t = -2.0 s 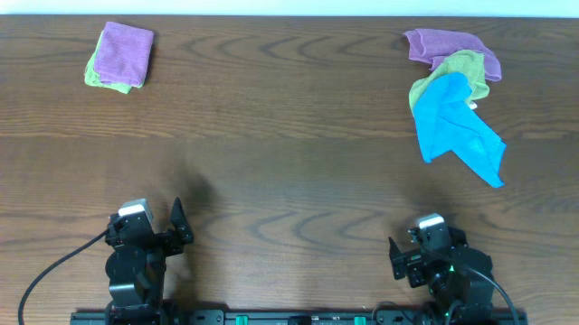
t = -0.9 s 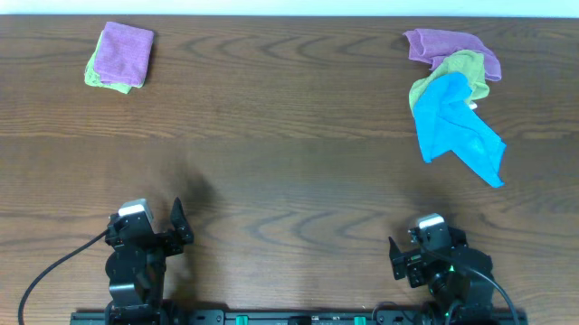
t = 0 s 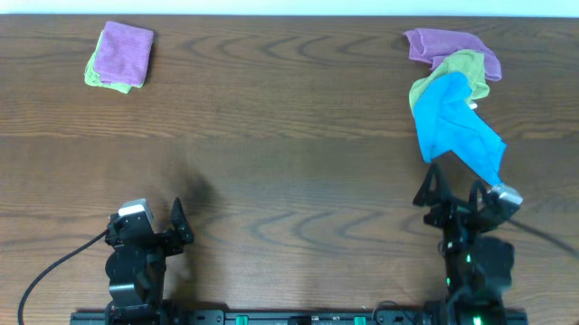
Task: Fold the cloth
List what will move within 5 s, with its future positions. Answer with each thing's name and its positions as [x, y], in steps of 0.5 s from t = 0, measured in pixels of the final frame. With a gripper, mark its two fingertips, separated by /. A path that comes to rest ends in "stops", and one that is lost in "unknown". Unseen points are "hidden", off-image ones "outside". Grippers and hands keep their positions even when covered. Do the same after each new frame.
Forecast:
blue cloth: [454, 126] [454, 126] [454, 126] [454, 126] [454, 126] [451, 123] [410, 90] [296, 93] [351, 53] [296, 120] [296, 120]
robot's right gripper: [433, 165]/[472, 180] [463, 121]/[484, 151] [467, 133]/[490, 163] [467, 133]/[494, 160] [468, 135]/[471, 139] [464, 117]/[464, 117] [387, 47]/[387, 47] [307, 43]/[307, 43] [365, 8]/[365, 8] [269, 88]/[304, 81] [322, 124]/[322, 124]

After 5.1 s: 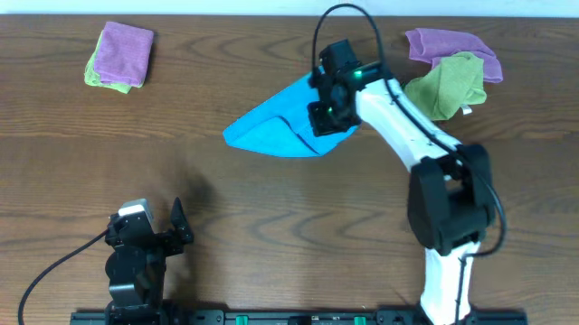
blue cloth: [296, 120] [296, 120] [296, 120] [294, 123] [293, 154] [296, 164] [303, 165] [314, 167] stops
robot's right gripper: [318, 128]/[318, 128] [291, 136]/[305, 131] [286, 149]/[297, 142] [290, 157]/[290, 157] [257, 178]/[280, 160] [308, 131]/[308, 131] [306, 149]/[306, 149] [338, 171]/[338, 171] [335, 160]/[335, 160] [352, 126]/[352, 126] [348, 190]/[385, 183]

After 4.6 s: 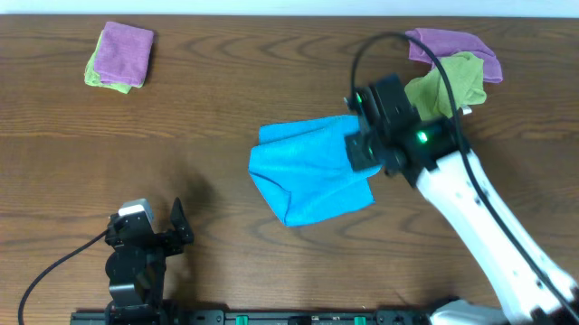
blue cloth: [317, 167] [317, 167] [317, 167] [317, 167] [317, 167] [317, 167] [317, 167] [297, 154] [277, 141] stops
robot's left gripper: [133, 211]/[177, 201] [133, 211]/[177, 201] [175, 208]/[196, 192] [201, 162]/[224, 152] [243, 97]/[280, 99] [262, 119]/[263, 119] [267, 137]/[267, 137] [253, 118]/[254, 118] [210, 106]/[211, 106] [208, 73]/[230, 74] [248, 159]/[259, 160]
robot's right gripper: [363, 151]/[363, 151] [350, 202]/[394, 191] [377, 242]/[423, 224] [376, 216]/[424, 199] [387, 205]/[439, 193] [392, 201]/[446, 192] [393, 200]/[447, 191] [393, 200]/[448, 191] [388, 195]/[442, 187] [401, 174]/[429, 172] [432, 148]/[432, 148]

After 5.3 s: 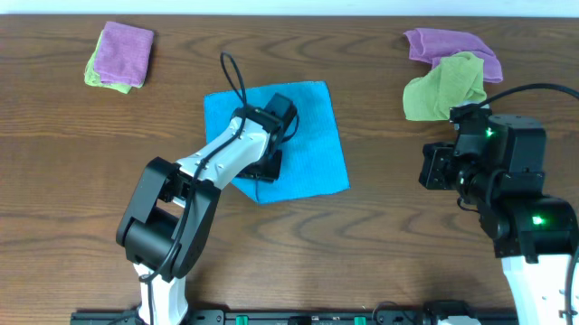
robot's left gripper: [244, 175]/[260, 177] [234, 191]/[242, 192] [219, 208]/[227, 208] [201, 173]/[215, 166] [216, 221]/[232, 210] [214, 212]/[232, 198] [209, 203]/[227, 189] stops
robot's right gripper: [424, 148]/[424, 148] [423, 147]/[423, 147] [423, 143]/[423, 143] [376, 150]/[388, 149] [348, 170]/[364, 169] [343, 173]/[358, 173] [339, 182]/[354, 185] [328, 188]/[341, 191] [316, 197]/[330, 199] [317, 178]/[332, 185] [328, 163]/[343, 171]

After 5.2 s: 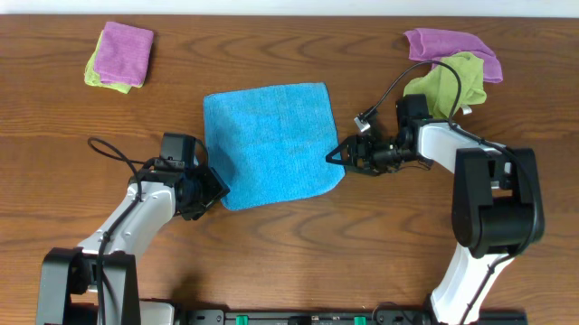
blue cloth: [273, 144] [273, 144] [273, 144] [274, 145] [274, 142] [272, 125] [267, 112] [266, 98] [271, 103] stops
robot's left gripper: [211, 203]/[227, 189] [211, 203]/[227, 189] [212, 201]/[226, 189] [218, 198]/[227, 189] [226, 193]/[227, 193] [220, 140]/[220, 139] [206, 112]/[206, 112] [206, 84]/[206, 83] [210, 103]/[210, 102] [200, 107]/[208, 98] [201, 79]/[202, 79]
robot's right gripper: [328, 159]/[342, 167] [312, 175]/[327, 181] [333, 179]/[341, 183] [335, 182]/[342, 186] [340, 190]/[340, 190] [327, 131]/[327, 131] [317, 102]/[317, 102] [311, 81]/[311, 81] [326, 94]/[326, 94] [321, 92]/[329, 97] [338, 73]/[338, 73]

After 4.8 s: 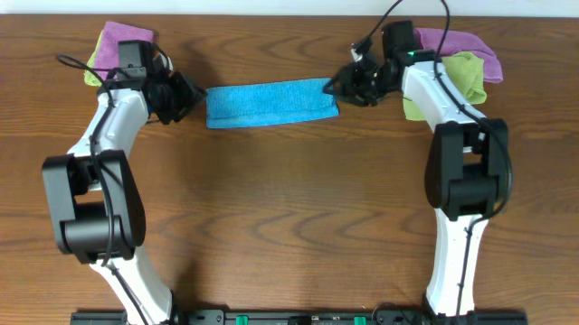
blue cloth: [271, 103] [271, 103] [273, 111] [275, 124] [276, 129] [276, 129] [276, 129] [287, 127] [316, 123] [344, 118] [331, 121]
robot's left gripper: [196, 100]/[204, 93] [215, 92]/[216, 92] [217, 109]/[218, 108] [219, 130]/[219, 129] [219, 130]/[219, 130] [219, 129]/[219, 129] [219, 129]/[219, 129] [219, 129]/[219, 129] [218, 121]/[219, 121] [163, 50]/[163, 49] [162, 60]/[163, 60]
robot's right gripper: [328, 89]/[334, 93] [315, 80]/[315, 80] [322, 99]/[322, 99] [328, 120]/[328, 120] [356, 75]/[390, 77] [339, 115]/[351, 125] [336, 116]/[349, 128] [323, 118]/[336, 130] [327, 123]/[327, 123] [382, 101]/[382, 101] [333, 116]/[333, 116]

